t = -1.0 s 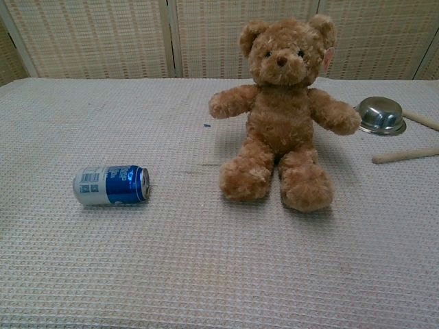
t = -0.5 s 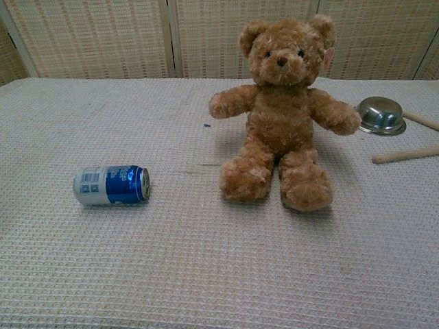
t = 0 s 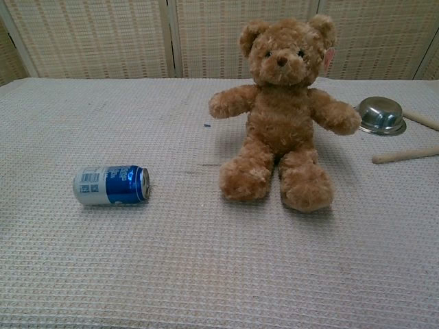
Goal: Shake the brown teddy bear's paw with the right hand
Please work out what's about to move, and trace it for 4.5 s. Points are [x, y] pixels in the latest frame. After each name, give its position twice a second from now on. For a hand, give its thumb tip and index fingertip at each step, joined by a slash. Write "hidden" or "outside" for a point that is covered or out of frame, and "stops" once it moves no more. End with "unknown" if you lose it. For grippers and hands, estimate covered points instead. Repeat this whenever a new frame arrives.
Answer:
robot hand: outside [419, 138]/[417, 93] [373, 141]/[363, 99] [351, 138]/[343, 103] [346, 130]/[341, 99] [345, 125]/[345, 103] [350, 114]/[351, 95] [353, 118]/[355, 101] [354, 103]/[361, 95] [353, 116]/[359, 107]

